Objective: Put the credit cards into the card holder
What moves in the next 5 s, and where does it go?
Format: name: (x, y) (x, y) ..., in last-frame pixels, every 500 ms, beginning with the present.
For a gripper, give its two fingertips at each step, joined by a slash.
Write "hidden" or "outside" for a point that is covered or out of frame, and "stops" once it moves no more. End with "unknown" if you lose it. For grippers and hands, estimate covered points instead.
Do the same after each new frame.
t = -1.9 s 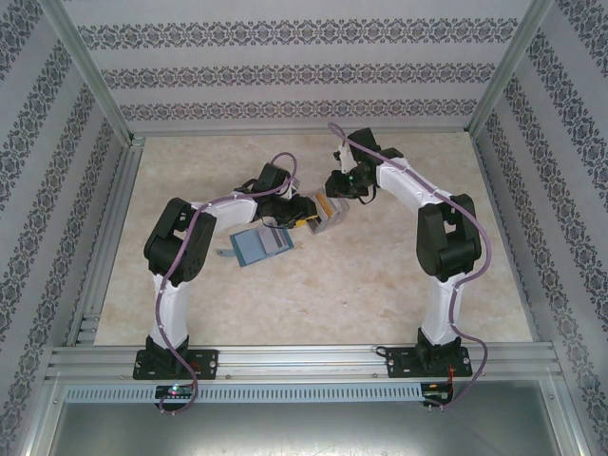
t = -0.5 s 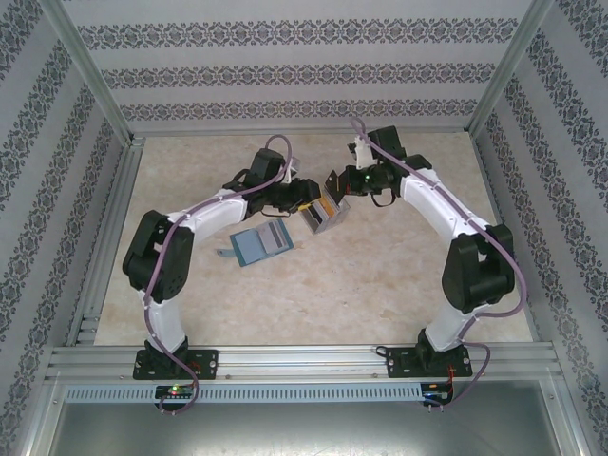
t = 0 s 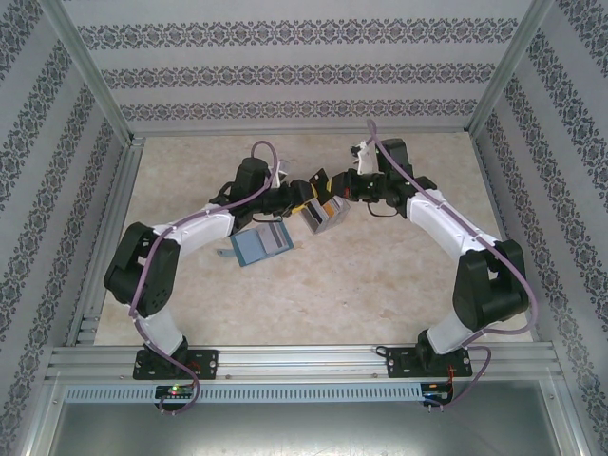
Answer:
black credit card: (321, 185) (314, 182) (311, 180) (309, 182) (290, 200) (261, 229) (255, 247) stops
robot's left gripper: (308, 202)/(317, 195) (304, 190)/(311, 183) (305, 187)/(309, 183) (304, 186)/(305, 186) (284, 201)/(285, 201) (259, 230)/(259, 230) (253, 247)/(254, 247) (252, 248)/(253, 247) (253, 247)/(254, 246) stops
robot's right gripper: (328, 187)/(328, 187) (321, 184)/(322, 184) (318, 182)/(318, 182) (316, 186)/(317, 186) (307, 197)/(311, 200) (285, 227)/(289, 229) (280, 230)/(285, 232) (279, 232)/(285, 234) (280, 235)/(285, 238) stops

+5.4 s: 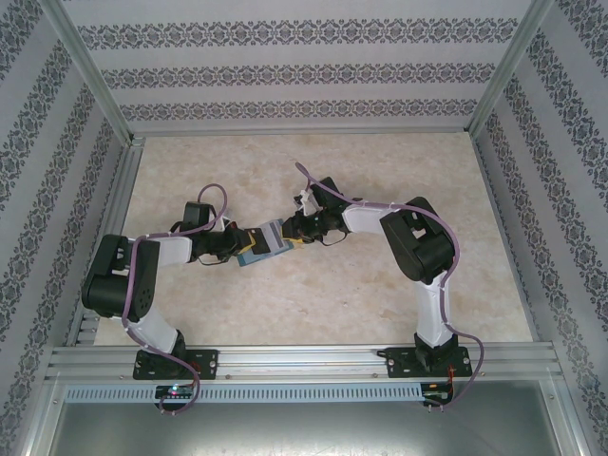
black credit card: (257, 241) (259, 241) (260, 240) (258, 234) (261, 237) (266, 238) (269, 237) (267, 237) stops
robot's left gripper: (253, 243)/(254, 242) (255, 242)/(255, 242) (256, 241)/(256, 241) (254, 235)/(254, 235) (256, 241)/(256, 241) (262, 242)/(262, 242) (267, 240)/(267, 240) (264, 240)/(270, 236) (256, 242)/(265, 237) (241, 239)/(254, 233) (216, 258)/(228, 251)

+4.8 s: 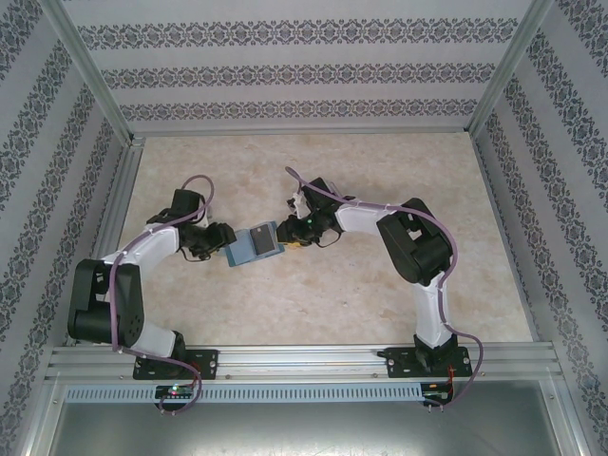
robot's left gripper: (219, 249)/(233, 241) (220, 258)/(228, 253) (223, 257)/(229, 253) (226, 256)/(230, 253) (226, 256)/(231, 252) (229, 254)/(233, 251) (227, 253)/(234, 247) (229, 209)/(236, 204) (258, 208)/(265, 205) (245, 230)/(250, 228) (242, 238)/(246, 236)
robot's right gripper: (277, 241)/(285, 243) (276, 239)/(284, 240) (286, 235)/(295, 236) (277, 238)/(285, 240) (269, 232)/(277, 234) (245, 230)/(252, 233) (246, 239)/(254, 241) (258, 228)/(265, 230) (264, 259)/(271, 260) (266, 246)/(272, 248) (261, 220)/(266, 222)

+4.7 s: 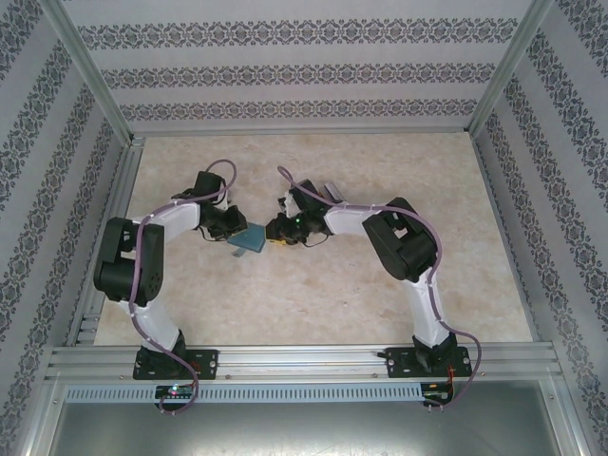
blue folding card holder: (247, 237) (255, 242) (260, 245) (260, 245) (258, 245) (261, 244) stops
robot's left gripper: (242, 231)/(246, 229) (246, 242)/(250, 240) (253, 243)/(257, 240) (253, 228)/(259, 224) (243, 232)/(249, 230) (241, 251)/(247, 248) (248, 253)/(253, 250) (247, 238)/(252, 235) (248, 241)/(254, 238) stops
robot's right gripper: (265, 238)/(271, 240) (255, 215)/(261, 217) (267, 207)/(274, 210) (287, 216)/(295, 217) (261, 272)/(269, 272) (270, 255)/(279, 257) (286, 234)/(295, 235) (282, 223)/(290, 223) (282, 224)/(290, 224) (284, 225)/(289, 225) (282, 227)/(283, 227)

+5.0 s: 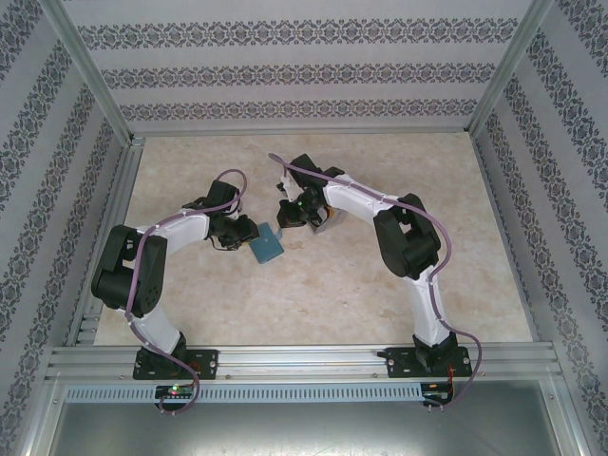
robot's left gripper: (251, 240)/(257, 237) (252, 240)/(258, 237) (252, 240)/(258, 237) (253, 240)/(259, 236) (253, 239)/(259, 236) (253, 240)/(259, 236) (253, 240)/(259, 237) (253, 240)/(259, 237) (251, 240)/(258, 236) (241, 231)/(251, 226) (235, 240)/(246, 234)
robot's right gripper: (281, 227)/(282, 227) (272, 235)/(273, 235) (270, 236)/(271, 236) (267, 240)/(268, 240) (267, 240)/(268, 240) (267, 241)/(268, 241) (267, 242)/(268, 242) (267, 242)/(268, 242) (266, 242)/(267, 242) (262, 240)/(263, 240) (257, 237)/(258, 237)

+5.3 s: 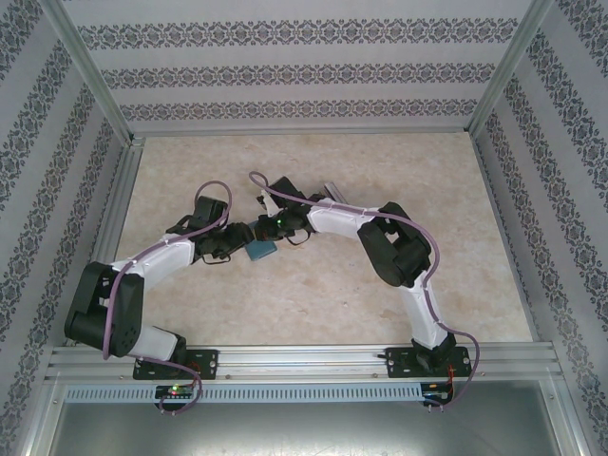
blue folding card holder: (258, 240) (263, 238) (271, 238) (275, 237) (277, 235) (277, 233) (273, 231) (268, 228) (267, 225) (267, 221) (267, 218)
robot's left gripper: (237, 246)/(251, 238) (247, 251)/(259, 243) (253, 248)/(263, 240) (257, 245)/(266, 238) (262, 239)/(268, 235) (264, 237)/(267, 234) (264, 225)/(266, 224) (268, 218)/(269, 217) (252, 213)/(260, 208) (247, 246)/(258, 239) (254, 237)/(262, 230)
robot's right gripper: (258, 237)/(260, 237) (264, 235)/(267, 235) (272, 236)/(278, 236) (279, 234)/(289, 233) (279, 237)/(288, 236) (279, 237)/(289, 235) (280, 237)/(284, 237) (264, 238)/(270, 238) (275, 234)/(281, 234) (282, 241)/(289, 241) (277, 235)/(285, 235)

